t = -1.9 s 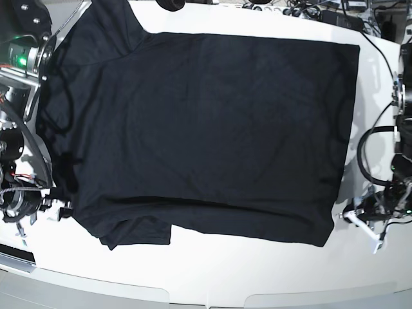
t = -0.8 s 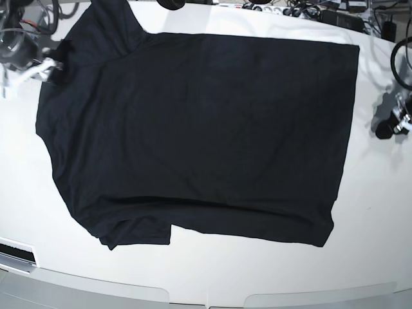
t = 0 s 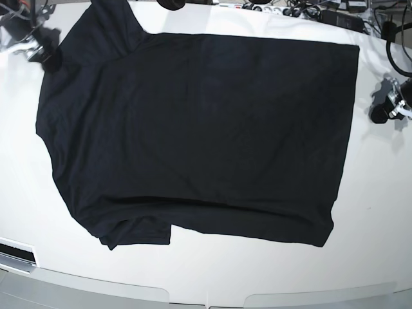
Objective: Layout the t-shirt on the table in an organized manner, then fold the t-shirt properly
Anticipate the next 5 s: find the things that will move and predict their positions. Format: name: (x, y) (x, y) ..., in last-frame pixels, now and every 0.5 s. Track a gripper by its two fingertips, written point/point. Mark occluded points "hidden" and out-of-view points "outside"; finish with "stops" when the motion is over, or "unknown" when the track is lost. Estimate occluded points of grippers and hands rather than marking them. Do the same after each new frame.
black t-shirt: (194, 131) (194, 131) (194, 131) (193, 130) (192, 130) (190, 125) (189, 116) (190, 109) (191, 103) (192, 100) (193, 101)
robot's left gripper: (379, 120)/(378, 120) (374, 109)/(374, 109) (367, 65)/(363, 70) (356, 60)/(350, 62) (345, 54)/(344, 54) (359, 71)/(359, 71) (370, 69)/(370, 68) (389, 67)/(388, 67) (382, 46)/(382, 45) (384, 32)/(383, 31) (384, 39)/(384, 38)
robot's right gripper: (63, 67)/(56, 59) (65, 64)/(65, 63) (65, 62)/(65, 62) (62, 62)/(61, 62) (63, 61)/(62, 61) (58, 49)/(57, 49) (57, 28)/(56, 28) (55, 4)/(54, 5) (55, 11)/(53, 11) stops

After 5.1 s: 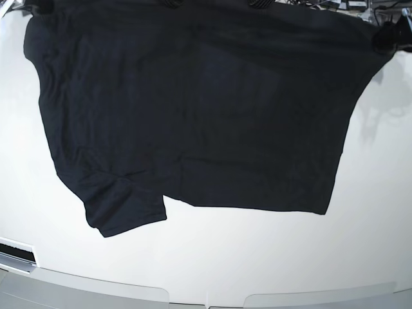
black t-shirt: (193, 102) (193, 106) (194, 100) (197, 100) (192, 99) (193, 100) (191, 109) (185, 118) stops
robot's left gripper: (385, 47)/(385, 47) (383, 56)/(382, 55) (383, 35)/(383, 35) (386, 32)/(386, 32) (358, 6)/(357, 5) (390, 41)/(389, 41) (391, 66)/(390, 66) (371, 87)/(370, 86) (373, 96)/(370, 94) (383, 100)/(370, 94) (382, 99)/(368, 92)
robot's right gripper: (52, 15)/(51, 16) (47, 36)/(45, 36) (49, 25)/(48, 26) (55, 27)/(53, 28) (30, 30)/(29, 30) (33, 33)/(32, 33) (39, 42)/(38, 42) (36, 60)/(35, 60) (36, 65)/(35, 65) (43, 55)/(23, 57) (70, 33)/(55, 29)

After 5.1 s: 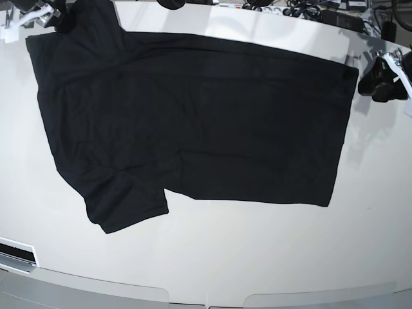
robot's left gripper: (382, 98)/(368, 92) (382, 98)/(368, 92) (381, 99)/(368, 93) (381, 99)/(368, 93) (381, 99)/(368, 93) (381, 99)/(368, 93) (381, 99)/(368, 93) (381, 98)/(368, 92) (375, 96)/(375, 95) (373, 103)/(372, 102) (339, 89)/(339, 89)
robot's right gripper: (72, 35)/(59, 30) (70, 39)/(57, 33) (95, 36)/(83, 32) (110, 32)/(106, 31) (97, 49)/(96, 49) (93, 91)/(92, 91) (92, 113)/(86, 113) (67, 138)/(55, 142) (57, 102)/(57, 102) (64, 69)/(63, 69) (60, 75)/(60, 75)

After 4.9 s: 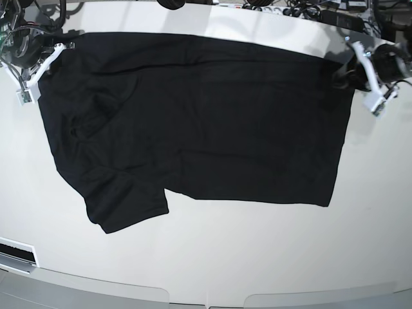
black t-shirt: (186, 121) (186, 121) (186, 121) (187, 124) (189, 127) (189, 118) (190, 108) (190, 97) (190, 91) stops
robot's left gripper: (342, 86)/(342, 86) (338, 94)/(338, 94) (342, 103)/(342, 103) (338, 92)/(338, 92) (338, 92)/(338, 91) (338, 79)/(338, 79) (345, 60)/(344, 59) (346, 55)/(346, 55) (339, 67)/(338, 67) (367, 126)/(367, 126) (379, 168)/(368, 168)
robot's right gripper: (61, 74)/(60, 74) (61, 69)/(60, 69) (66, 80)/(65, 81) (65, 81)/(64, 81) (69, 78)/(69, 78) (79, 58)/(78, 58) (76, 38)/(76, 38) (76, 29)/(75, 29) (68, 34)/(67, 34) (68, 74)/(67, 74) (76, 88)/(67, 93)

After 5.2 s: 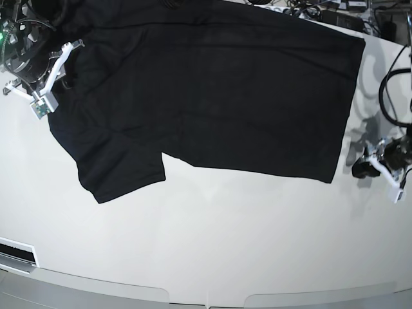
black t-shirt: (189, 90) (189, 90) (189, 90) (198, 90) (204, 98) (203, 111) (202, 125) (198, 122) (197, 115) (194, 109) (191, 102)
robot's left gripper: (372, 173)/(361, 173) (332, 167)/(321, 167) (326, 165)/(325, 165) (338, 163)/(337, 163) (344, 163)/(343, 164) (342, 164)/(342, 164) (347, 195)/(346, 195) (344, 191)/(344, 191) (344, 196)/(343, 196) (344, 174)/(343, 175) (350, 155)/(350, 155)
robot's right gripper: (73, 88)/(64, 92) (72, 89)/(63, 93) (51, 134)/(31, 136) (79, 156)/(64, 152) (92, 161)/(80, 156) (96, 160)/(95, 159) (85, 193)/(83, 192) (86, 196)/(85, 196) (85, 161)/(84, 162) (80, 163)/(79, 164) (79, 159)/(77, 159)

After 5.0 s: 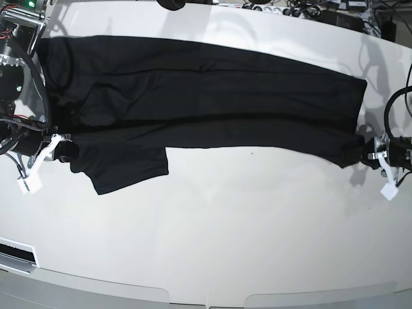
black t-shirt: (191, 102) (190, 101) (187, 96) (187, 96) (187, 96) (187, 96) (188, 95) (189, 94) (190, 92) stops
robot's left gripper: (350, 155)/(350, 155) (353, 148)/(352, 148) (349, 127)/(348, 127) (353, 131)/(344, 134) (335, 128)/(326, 130) (334, 126)/(325, 129) (337, 127)/(328, 130) (337, 129)/(328, 132) (338, 133)/(329, 136) (339, 140)/(330, 143) (359, 157)/(352, 162)
robot's right gripper: (79, 159)/(77, 159) (75, 154)/(74, 154) (77, 130)/(76, 131) (70, 143)/(53, 147) (86, 168)/(70, 167) (113, 167)/(99, 163) (107, 170)/(106, 169) (114, 154)/(113, 154) (119, 97)/(119, 98) (106, 71)/(105, 71) (92, 61)/(91, 61)

